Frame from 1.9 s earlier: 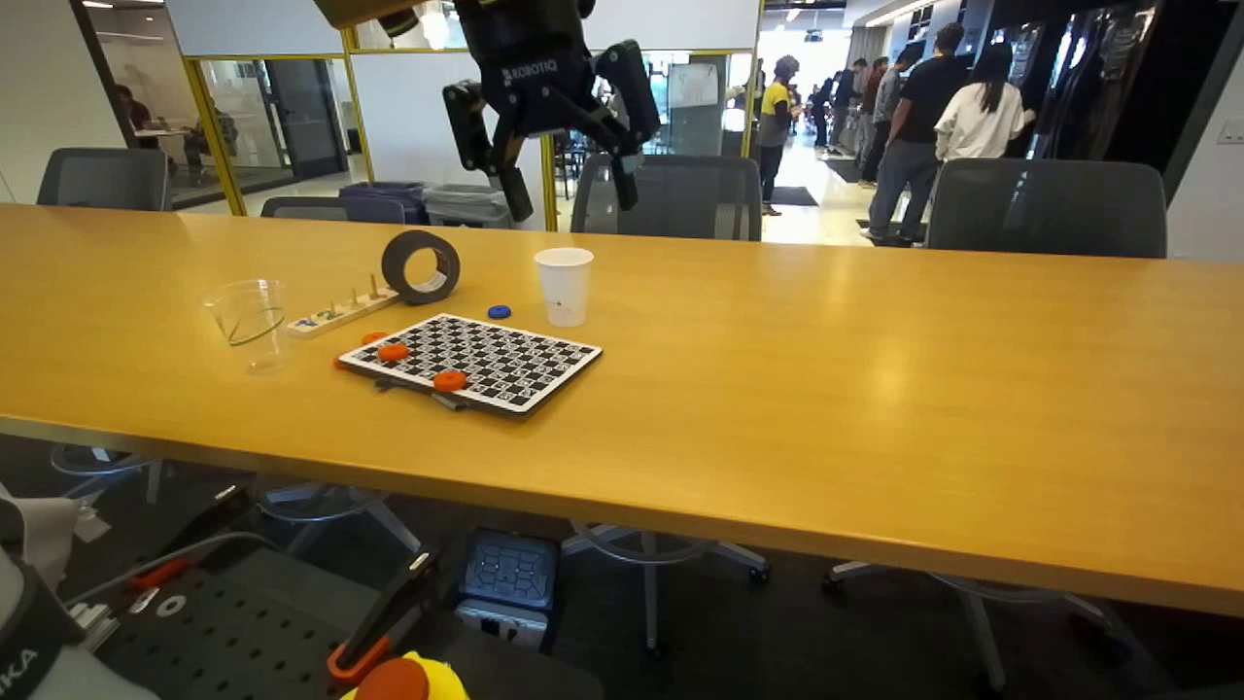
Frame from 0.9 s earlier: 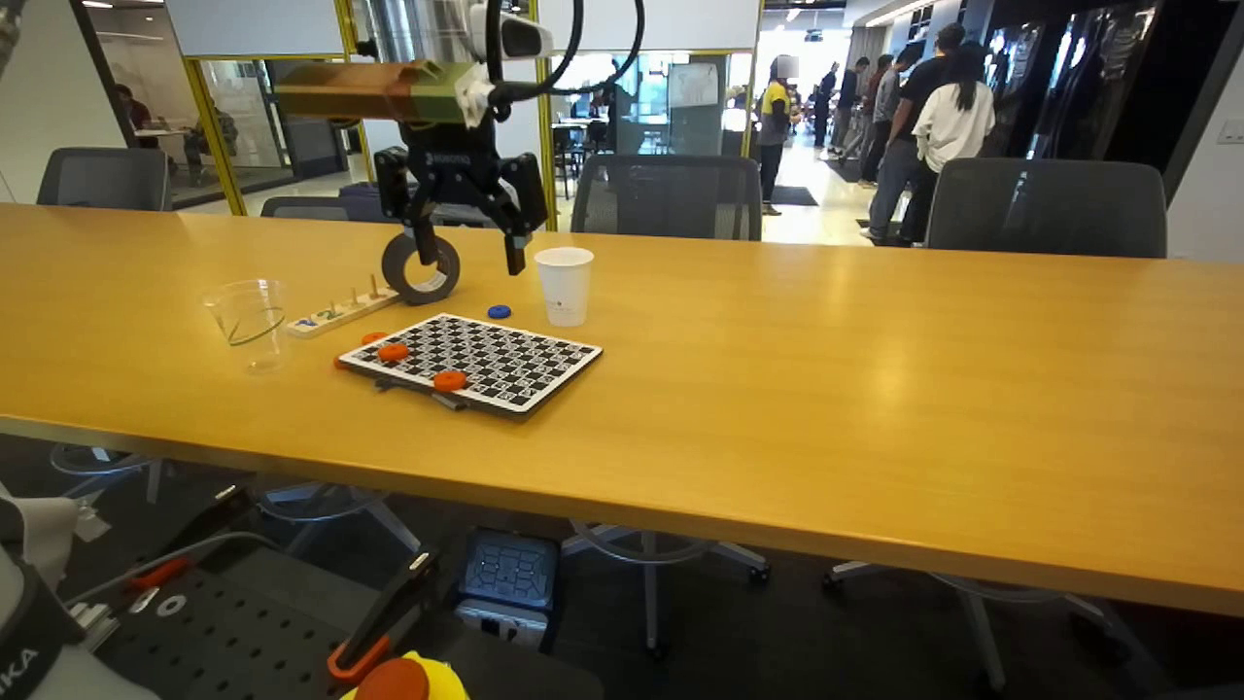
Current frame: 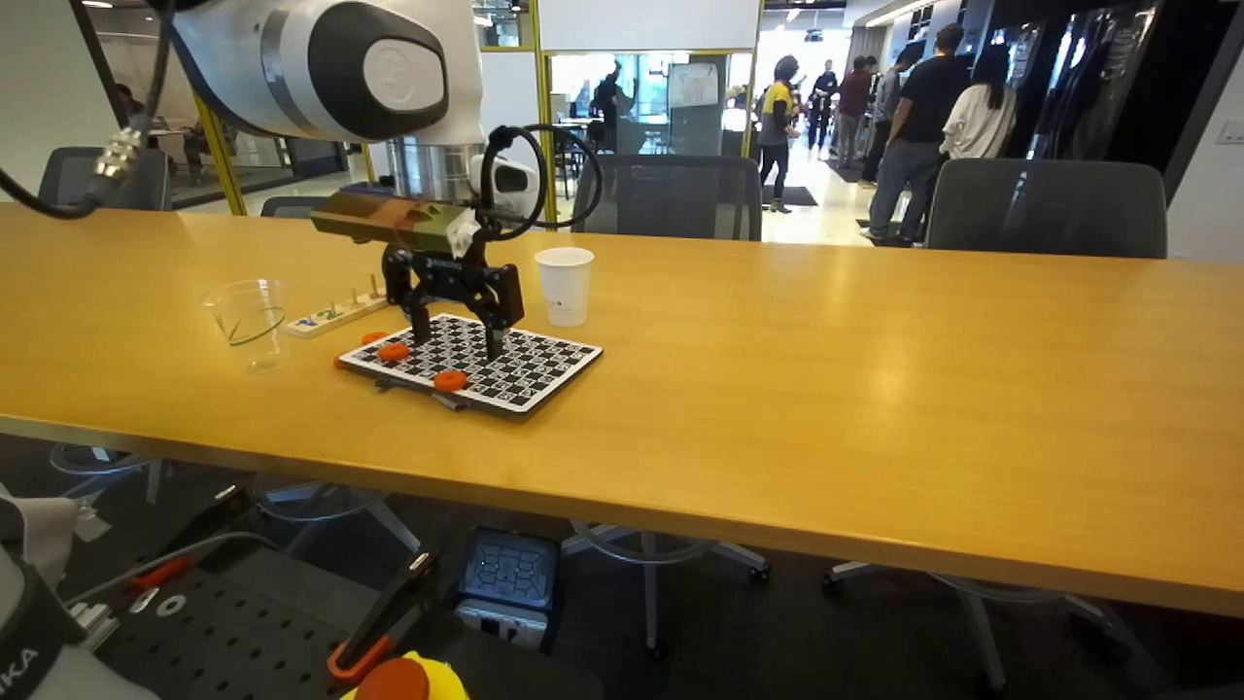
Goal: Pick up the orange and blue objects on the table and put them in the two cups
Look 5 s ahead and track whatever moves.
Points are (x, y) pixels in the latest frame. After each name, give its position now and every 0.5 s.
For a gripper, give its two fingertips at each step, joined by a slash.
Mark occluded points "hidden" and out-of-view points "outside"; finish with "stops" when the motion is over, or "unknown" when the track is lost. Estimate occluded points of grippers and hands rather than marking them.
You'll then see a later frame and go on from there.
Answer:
orange disc: (449, 381) (449, 381) (449, 381) (449, 381) (449, 381) (450, 381) (453, 381) (460, 354) (416, 304) (346, 285) (284, 279)
gripper: (493, 356)/(426, 343) (498, 367)/(434, 355) (490, 376)/(429, 361) (482, 379)/(423, 361) (481, 384)/(423, 366) (476, 391)/(430, 375) (472, 386)/(446, 376) (479, 359)/(453, 354) (438, 303)/(411, 302) (364, 278)/(334, 281) (303, 275)/(269, 281)

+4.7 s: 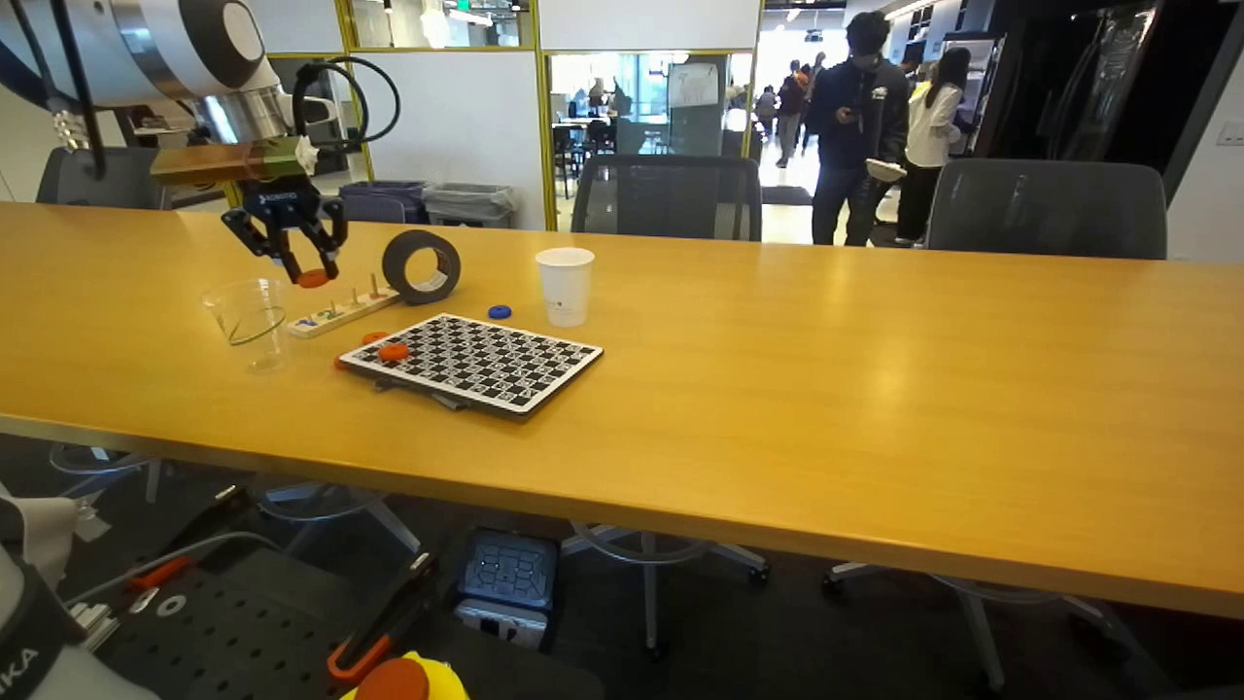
orange disc: (311, 278) (263, 280) (243, 280) (252, 344) (258, 358) stops
gripper: (332, 275)/(300, 280) (284, 275)/(250, 281) (265, 276)/(229, 283) (266, 274)/(212, 283) (306, 257)/(232, 276) (340, 258)/(271, 283) (362, 273)/(298, 299) (363, 297)/(303, 321) (355, 316)/(296, 340) (357, 335)/(299, 358) (367, 340)/(310, 362)

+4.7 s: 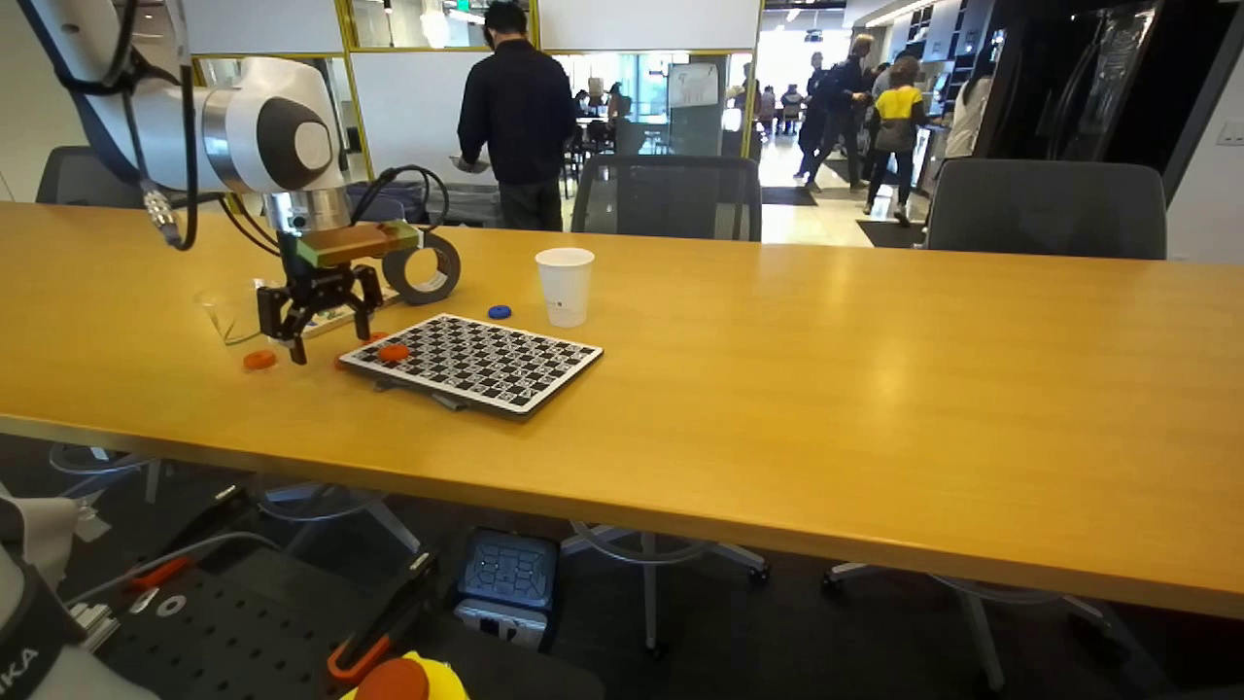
gripper: (361, 339)/(303, 361) (369, 339)/(313, 361) (365, 343)/(311, 364) (363, 342)/(310, 364) (363, 343)/(310, 364) (364, 343)/(311, 365) (365, 347)/(311, 369) (365, 351)/(311, 374) (362, 355)/(331, 369) (359, 352)/(335, 363) (347, 345)/(323, 356)

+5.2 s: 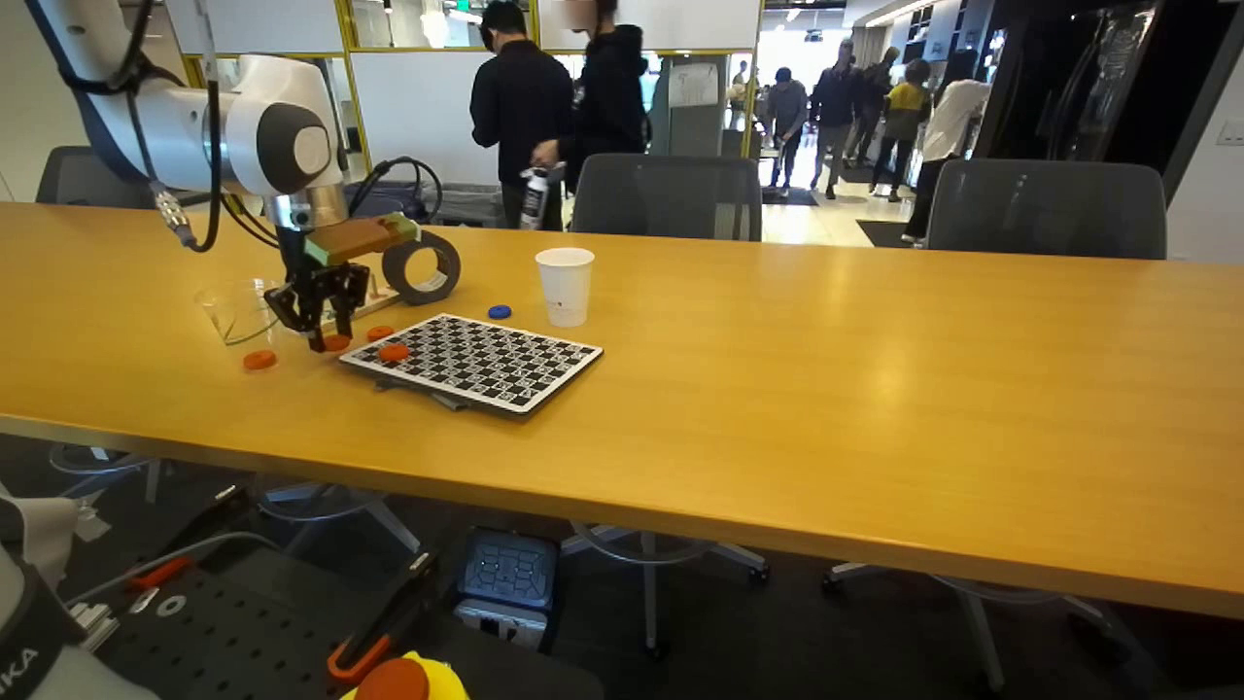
orange disc: (334, 342) (336, 295) (304, 267) (268, 264) (249, 286) (247, 317) (263, 343) (270, 354) stops
gripper: (343, 337)/(319, 348) (346, 288)/(321, 300) (326, 249)/(299, 263) (279, 256)/(249, 270) (258, 271)/(225, 281) (252, 274)/(209, 284) (314, 252)/(243, 273) (380, 220)/(322, 247) (393, 247)/(342, 274) (391, 283)/(345, 308) (384, 302)/(341, 325)

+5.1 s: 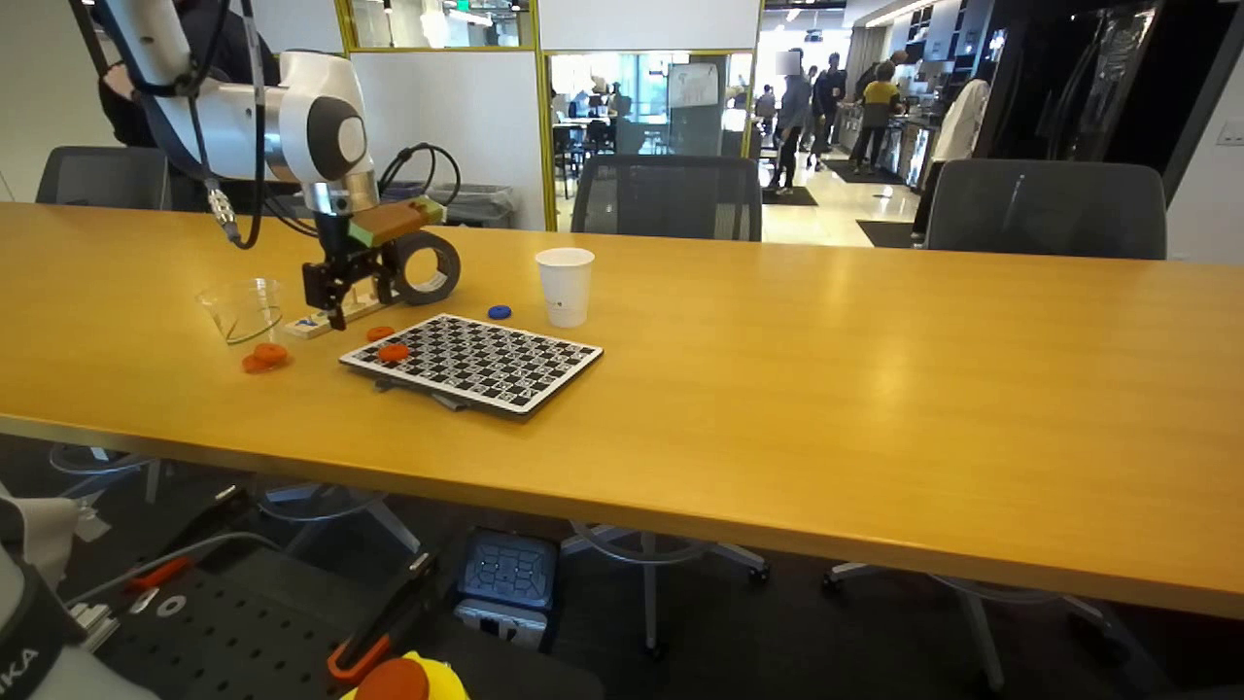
orange disc: (379, 334) (379, 334) (379, 334) (379, 334) (379, 334) (383, 332) (382, 326) (363, 296) (317, 267) (258, 268) (226, 279)
gripper: (384, 303)/(341, 327) (388, 314)/(348, 336) (389, 319)/(350, 341) (392, 322)/(351, 343) (397, 324)/(357, 344) (392, 327)/(371, 338) (391, 327)/(373, 336) (374, 293)/(352, 302) (335, 260)/(308, 270) (270, 261)/(237, 270) (245, 276)/(210, 283)

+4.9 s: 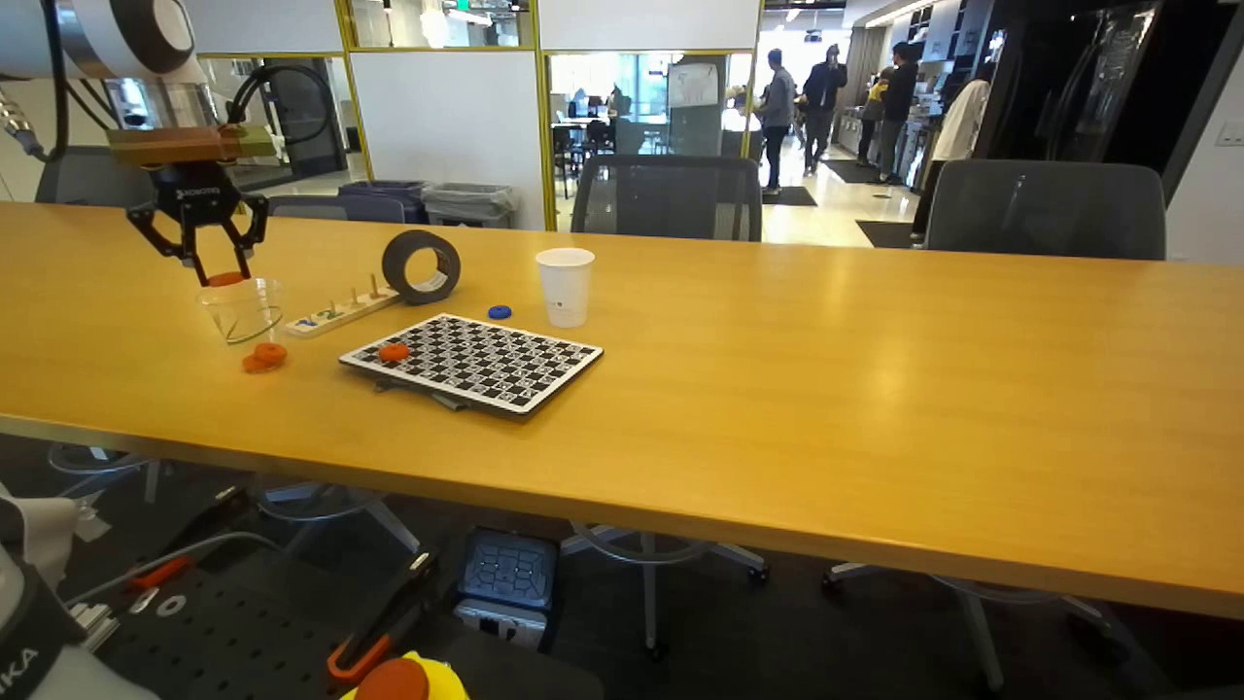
orange disc: (225, 278) (231, 285) (262, 339) stops
gripper: (246, 275)/(211, 282) (252, 278)/(215, 285) (308, 253)/(234, 267) (364, 244)/(297, 256) (402, 287)/(343, 290) (414, 339)/(363, 334) (418, 357)/(370, 349) (414, 353)/(366, 343) (411, 353)/(365, 343) (401, 355)/(379, 349) (399, 351)/(377, 347)

